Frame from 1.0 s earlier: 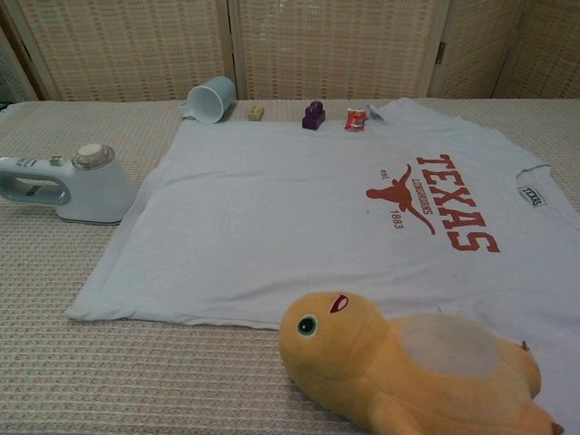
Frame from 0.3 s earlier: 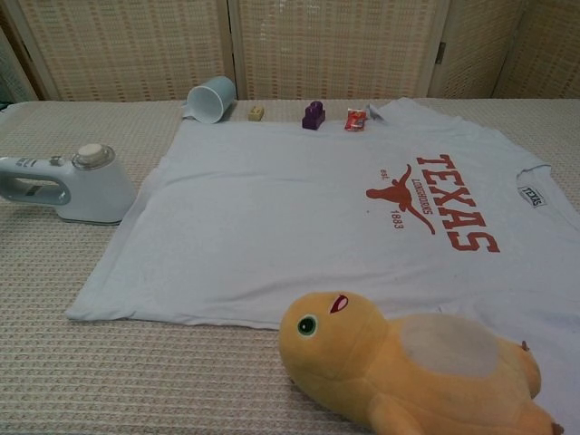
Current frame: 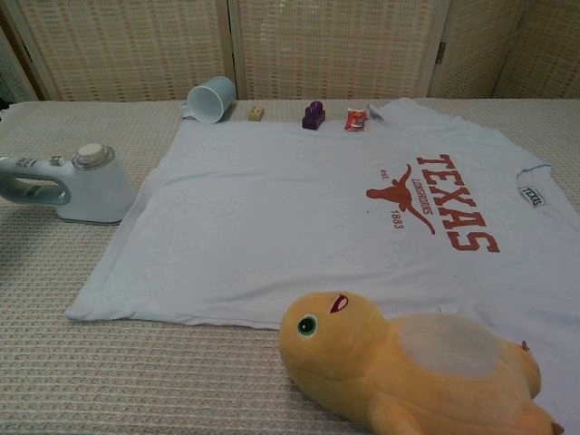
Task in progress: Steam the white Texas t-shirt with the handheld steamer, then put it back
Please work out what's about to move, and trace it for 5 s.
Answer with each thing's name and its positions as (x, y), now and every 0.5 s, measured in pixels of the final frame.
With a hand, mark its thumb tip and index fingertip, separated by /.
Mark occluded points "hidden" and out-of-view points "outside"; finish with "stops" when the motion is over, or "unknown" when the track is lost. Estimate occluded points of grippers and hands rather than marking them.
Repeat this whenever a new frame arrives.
white handheld steamer: (74, 186) (74, 186) (74, 186) (74, 186) (72, 184) (60, 133) (126, 131) (204, 157) (237, 192) (208, 186) (173, 156)
left robot hand: outside (36, 192)/(59, 132) (49, 184)/(68, 141) (60, 188)/(65, 160) (60, 191)/(68, 159) (18, 150)/(43, 108) (95, 148)/(114, 99) (184, 164)/(199, 121) (220, 192)/(233, 155) (190, 188)/(202, 156) (157, 164)/(164, 133)
right robot hand: outside outside outside outside outside outside (558, 282)/(471, 259) (561, 291)/(476, 268) (567, 297)/(483, 273) (573, 297)/(489, 272) (573, 293)/(489, 267)

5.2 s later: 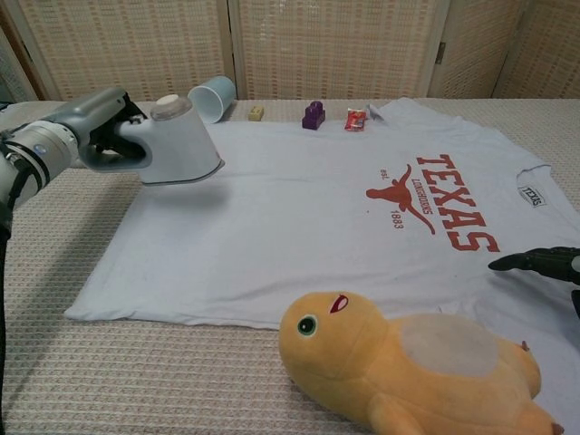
white handheld steamer: (159, 144) (238, 176) (220, 185) (155, 165) (169, 192) (207, 241) (167, 229) (73, 188) (41, 185) (42, 198) (43, 198)
left robot hand: (143, 155)/(150, 123) (220, 179)/(230, 146) (204, 185)/(212, 155) (139, 171)/(144, 140) (147, 196)/(164, 157) (179, 238)/(207, 193) (142, 229)/(165, 188) (53, 198)/(66, 160) (18, 194)/(32, 146) (10, 201)/(32, 137) (0, 199)/(18, 132)
right robot hand: (574, 292)/(489, 266) (578, 298)/(499, 271) (578, 302)/(498, 275) (577, 303)/(491, 276) (576, 303)/(490, 275) (578, 303)/(497, 276) (578, 303)/(495, 275) (578, 300)/(492, 270) (578, 267)/(513, 236) (578, 237)/(546, 203) (578, 213)/(576, 176)

